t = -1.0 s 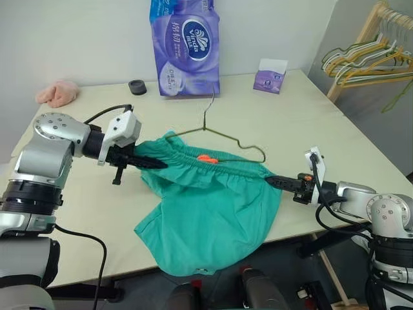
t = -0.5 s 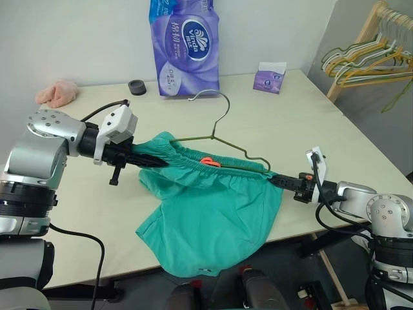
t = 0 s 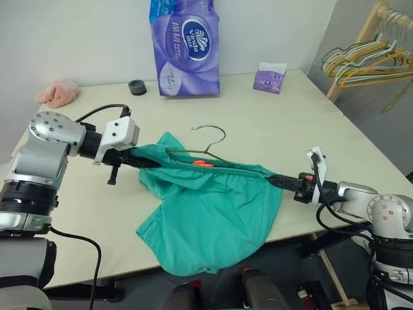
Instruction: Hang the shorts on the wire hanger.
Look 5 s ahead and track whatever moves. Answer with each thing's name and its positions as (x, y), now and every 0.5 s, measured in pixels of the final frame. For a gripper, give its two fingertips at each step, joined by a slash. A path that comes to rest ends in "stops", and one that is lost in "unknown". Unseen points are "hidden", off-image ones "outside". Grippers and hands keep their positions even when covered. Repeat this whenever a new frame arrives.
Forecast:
teal shorts: (208, 207) (208, 208) (210, 209) (212, 209) (214, 209) (222, 207) (258, 193) (352, 172) (389, 164) (393, 160) (388, 155)
green wire hanger: (205, 157) (214, 160) (221, 162) (225, 163) (225, 159) (241, 155) (290, 148) hidden hidden hidden hidden
left gripper: (161, 166)/(159, 163) (173, 169)/(171, 165) (179, 174)/(177, 170) (183, 175)/(181, 172) (181, 174)/(178, 167) (174, 162)/(167, 140) (201, 161)/(194, 138) (279, 160)/(273, 127) (308, 152)/(300, 115) (328, 145)/(319, 106) (344, 140)/(333, 102)
right gripper: (266, 179)/(267, 177) (251, 173)/(253, 171) (259, 187)/(268, 169) (249, 192)/(263, 170) (252, 193)/(254, 190) (263, 196)/(266, 193) (289, 198)/(292, 196) outside outside outside outside

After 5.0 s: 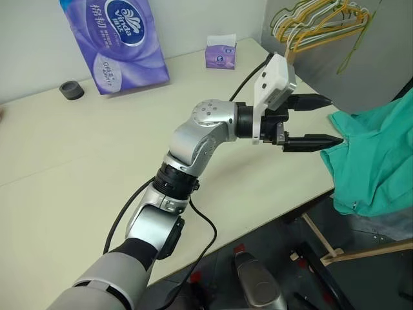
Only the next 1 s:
teal shorts: (388, 155) (388, 155) (400, 177)
left gripper: (344, 140)/(333, 102) (327, 112)/(310, 81) (198, 130)/(163, 125)

